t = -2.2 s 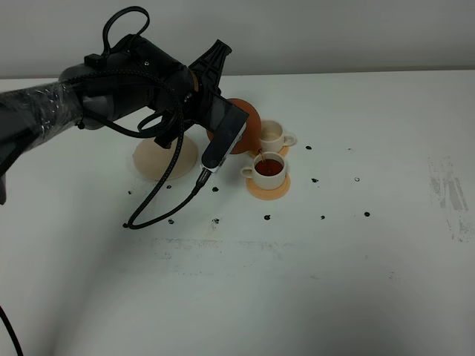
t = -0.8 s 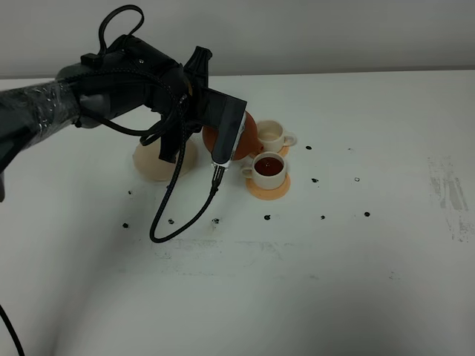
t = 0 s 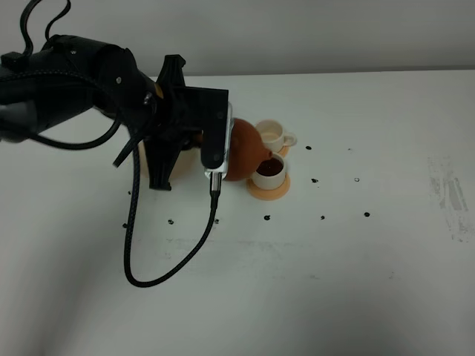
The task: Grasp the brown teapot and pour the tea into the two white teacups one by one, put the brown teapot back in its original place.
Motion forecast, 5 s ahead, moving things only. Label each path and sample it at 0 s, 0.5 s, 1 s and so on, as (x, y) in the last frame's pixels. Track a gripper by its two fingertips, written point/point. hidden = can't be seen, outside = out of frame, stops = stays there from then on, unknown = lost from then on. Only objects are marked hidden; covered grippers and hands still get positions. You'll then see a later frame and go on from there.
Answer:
brown teapot: (232, 149) (237, 196) (243, 222) (247, 217) (241, 185) (232, 148) (225, 116) (226, 107) (227, 100) (230, 101) (234, 103)
black robot gripper: (198, 137)/(197, 146) (202, 190)/(203, 199) (209, 222)/(211, 230) (213, 217)/(215, 225) (209, 184)/(211, 192) (202, 145)/(204, 153) (196, 111)/(197, 119) (197, 102)/(197, 110) (198, 95)/(198, 103) (203, 93)/(202, 101) (208, 91)/(206, 99)

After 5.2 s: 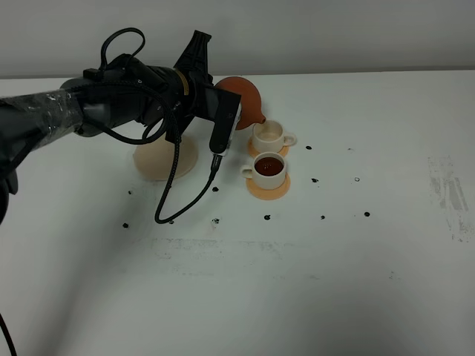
brown teapot: (235, 103) (233, 103) (234, 100) (236, 98) (238, 96) (239, 95) (241, 95) stops
black robot gripper: (210, 90)/(207, 98) (210, 89)/(206, 96) (211, 85)/(208, 93) (214, 82)/(210, 89) (217, 79)/(212, 86) (218, 77)/(214, 84) (221, 76)/(217, 83) (223, 75)/(218, 82) (225, 73)/(220, 80) stops

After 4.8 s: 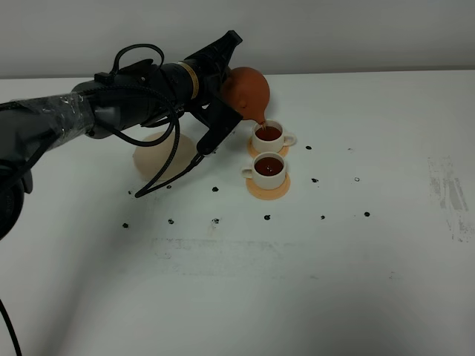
brown teapot: (244, 93) (244, 93) (246, 93) (243, 89) (239, 77) (226, 72) (207, 76) (216, 99) (216, 109) (197, 91) (165, 116)
black robot gripper: (227, 72)/(221, 78) (228, 71)/(222, 77) (228, 71)/(222, 77) (222, 71)/(217, 78) (213, 67)/(211, 75) (197, 73)/(199, 81) (179, 88)/(185, 95) (191, 115)/(198, 121) (191, 124)/(199, 130) (172, 110)/(180, 116) (140, 138)/(149, 143)

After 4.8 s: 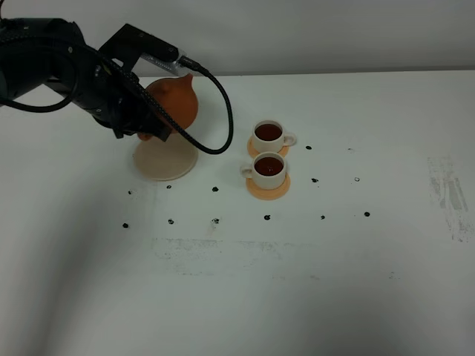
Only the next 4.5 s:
brown teapot: (171, 106) (152, 137) (156, 145) (157, 149) stops
black robot gripper: (145, 128)/(154, 133) (130, 158)/(139, 163) (134, 167)/(143, 170) (135, 169)/(146, 173) (124, 161)/(142, 170) (80, 123)/(104, 150) outside outside outside outside

